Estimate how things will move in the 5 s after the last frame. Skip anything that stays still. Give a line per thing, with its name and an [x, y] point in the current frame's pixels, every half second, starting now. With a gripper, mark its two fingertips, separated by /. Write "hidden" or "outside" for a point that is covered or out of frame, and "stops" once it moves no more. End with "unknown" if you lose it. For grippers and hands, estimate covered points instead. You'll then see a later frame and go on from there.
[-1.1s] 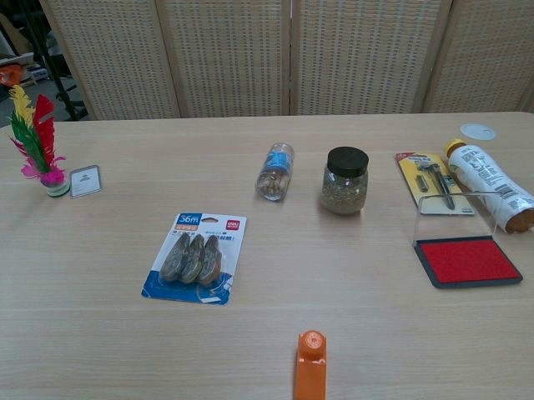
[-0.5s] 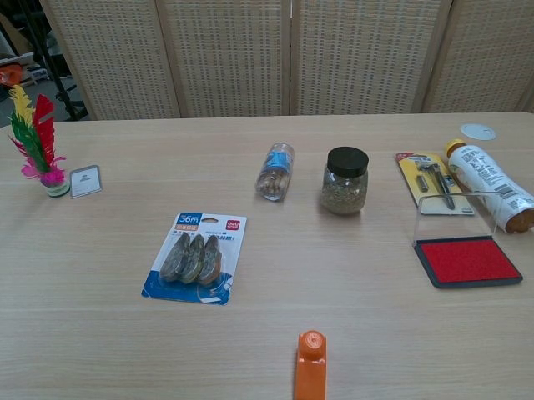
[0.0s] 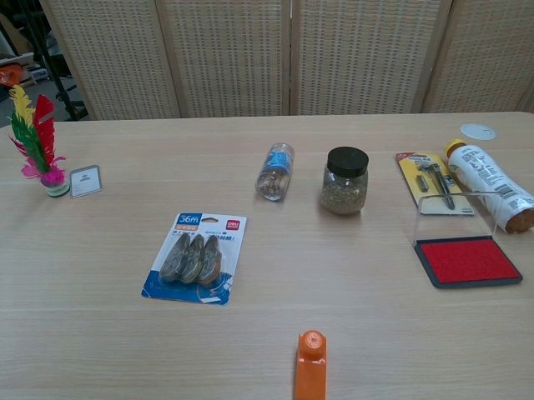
white stamp with red base: hidden hidden hidden hidden hidden hidden hidden [514, 255] [472, 232] [458, 236] [460, 243]
robot gripper: outside outside outside outside outside outside outside [515, 242]/[530, 253] [467, 221]/[481, 232] [451, 226]/[463, 236] [453, 234]/[465, 243]

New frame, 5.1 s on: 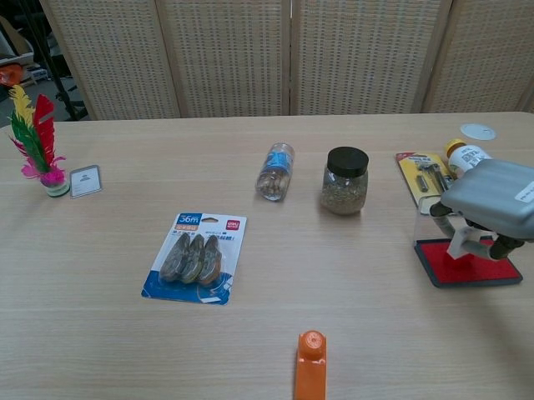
white stamp with red base: [461, 245] [464, 247] [465, 248] [485, 234] [513, 214] hidden [532, 266] [532, 263] stops
robot gripper: [454, 237]/[466, 245] [456, 240]/[468, 250] [457, 241]/[469, 251] [478, 225]/[492, 235] [507, 203]/[523, 214] outside outside outside outside outside outside

